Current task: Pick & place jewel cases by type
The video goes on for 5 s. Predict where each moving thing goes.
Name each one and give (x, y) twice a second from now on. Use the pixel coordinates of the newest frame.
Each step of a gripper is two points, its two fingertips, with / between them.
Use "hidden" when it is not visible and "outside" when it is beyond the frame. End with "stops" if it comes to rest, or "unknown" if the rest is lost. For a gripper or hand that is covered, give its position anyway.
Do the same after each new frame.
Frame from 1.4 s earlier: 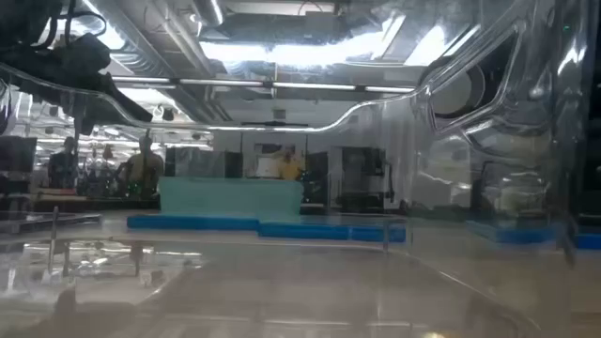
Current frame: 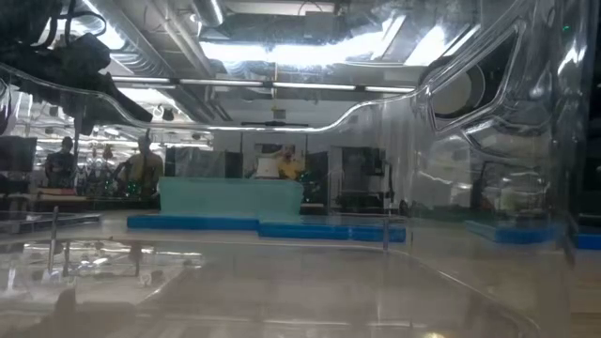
robot's left gripper: (151, 122)/(152, 122) (151, 122)/(152, 122) (153, 118)/(153, 118) (151, 115)/(151, 115) (156, 90)/(156, 90) (162, 75)/(162, 74) (181, 41)/(181, 40) (187, 89)/(187, 88) (162, 131)/(162, 131) (158, 147)/(158, 147) (146, 168)/(146, 167)
robot's right gripper: (470, 117)/(469, 117) (470, 117)/(469, 117) (470, 117)/(469, 117) (470, 107)/(469, 108) (468, 66)/(467, 66) (461, 57)/(461, 58) (374, 40)/(374, 41) (295, 119)/(295, 119) (277, 183)/(277, 183) (268, 201)/(268, 201) (269, 206)/(269, 207)

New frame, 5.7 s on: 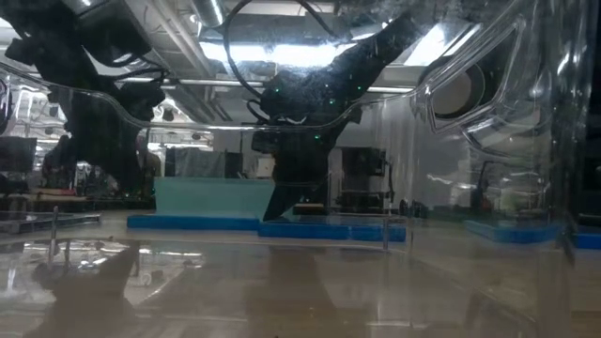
blue jewel case: (195, 223) (195, 223) (197, 223) (200, 223) (202, 223) (203, 218) (206, 208) (221, 183) (211, 179) (216, 151) (220, 70)
robot's left gripper: (135, 188)/(137, 187) (139, 206)/(159, 195) (156, 223)/(180, 210) (158, 225)/(183, 211) (167, 221)/(191, 206) (173, 208)/(196, 192) (179, 193)/(201, 175) (207, 163)/(225, 140) (197, 180)/(206, 171) (219, 133)/(220, 132) (217, 41)/(218, 40)
robot's right gripper: (264, 219)/(264, 219) (263, 218)/(263, 218) (262, 218)/(262, 218) (262, 217)/(262, 217) (262, 217)/(262, 217) (262, 219)/(262, 219) (263, 222)/(263, 222) (254, 219)/(254, 219) (255, 219)/(255, 219) (274, 172)/(274, 172) (295, 102)/(295, 102)

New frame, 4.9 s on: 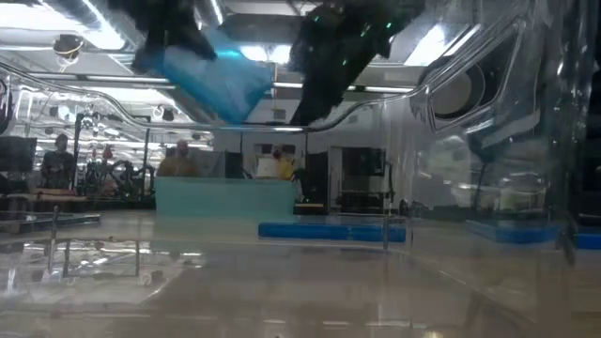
blue jewel case: (218, 78) (228, 39) (240, 19) (250, 2) (252, 1) (247, 10) (234, 53) (226, 96) (227, 137) (247, 154) (258, 160)
robot's left gripper: (215, 59)/(216, 58) (227, 19)/(227, 19) outside outside outside outside outside (191, 84)/(192, 83) (209, 128)/(210, 127) (244, 146)/(245, 145) (251, 153)/(252, 152)
robot's right gripper: (290, 123)/(290, 123) (346, 47)/(346, 47) (387, 12)/(387, 12) (387, 14)/(387, 14) (387, 15)/(387, 15) (388, 15)/(388, 15) (388, 13)/(388, 13) (391, 14)/(391, 14) (391, 13)/(391, 14) (394, 22)/(394, 22) (395, 26)/(395, 26)

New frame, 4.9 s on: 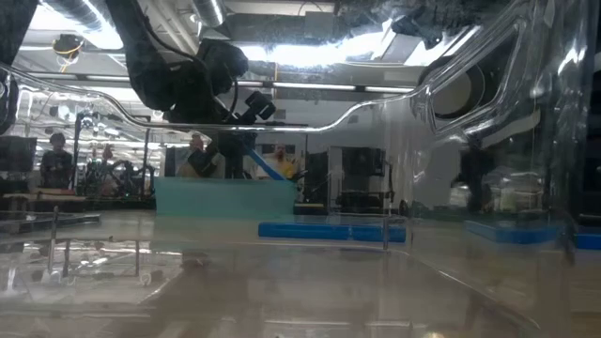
blue jewel case: (258, 159) (257, 166) (263, 170) (262, 172) (238, 196) (224, 211) stops
robot's left gripper: (251, 152)/(252, 151) (253, 158)/(254, 156) (257, 154)/(266, 149) (256, 151)/(269, 143) (216, 135)/(231, 132) (192, 100)/(207, 96) (236, 52)/(246, 40) (238, 66)/(246, 49) (220, 85)/(227, 65) (219, 107)/(230, 89) (231, 160)/(246, 142)
robot's right gripper: (395, 25)/(395, 26) (395, 26)/(395, 27) (395, 26)/(395, 27) (396, 28)/(396, 28) (398, 29)/(397, 29) (398, 29)/(398, 29) (411, 42)/(411, 42) (412, 64)/(412, 64) (427, 173)/(427, 174) (425, 228)/(425, 228) (402, 234)/(402, 234)

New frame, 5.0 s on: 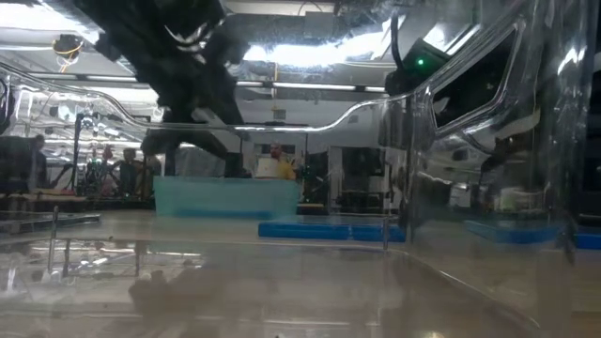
blue jewel case: (332, 231) (330, 231) (329, 231) (331, 223) (335, 199) (332, 192) (327, 154) (321, 95) (305, 42) (277, 10) (259, 2)
robot's left gripper: (231, 160)/(246, 142) (254, 199)/(271, 180) (263, 230)/(280, 212) (291, 221)/(307, 205) (323, 165)/(335, 146) (318, 175)/(331, 154) (311, 181)/(314, 176) (316, 125)/(317, 122) (291, 18)/(291, 16) outside outside
robot's right gripper: (402, 234)/(402, 234) (397, 237)/(397, 238) (393, 235)/(393, 235) (398, 238)/(398, 238) (396, 237)/(396, 237) (389, 233)/(389, 234) (391, 233)/(391, 233) (389, 185)/(389, 185) (387, 103)/(387, 103) (389, 89)/(389, 89) (389, 89)/(389, 90)

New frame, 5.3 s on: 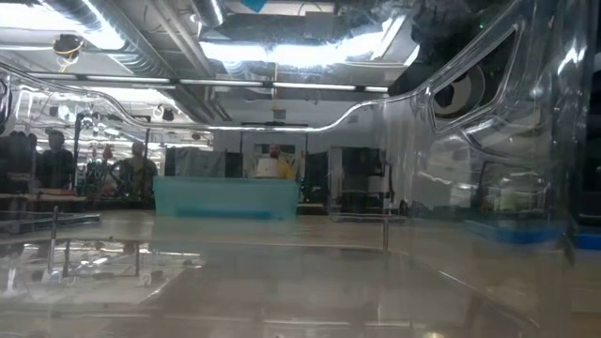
blue jewel case: (252, 1) (247, 1) hidden hidden hidden hidden (230, 49) (242, 107) (252, 138) (260, 149) (260, 157)
robot's left gripper: outside outside outside outside outside outside (210, 34)/(211, 32) (228, 100)/(229, 99) (246, 133)/(247, 131) (252, 141)/(253, 140) (256, 155)/(258, 153)
robot's right gripper: (389, 94)/(389, 94) (388, 99)/(388, 99) (387, 97)/(387, 97) (383, 89)/(383, 90) (383, 89)/(383, 90) (383, 88)/(383, 88) (383, 82)/(383, 82) (377, 66)/(377, 66) (379, 35)/(379, 35) (387, 44)/(387, 44) (387, 44)/(387, 44)

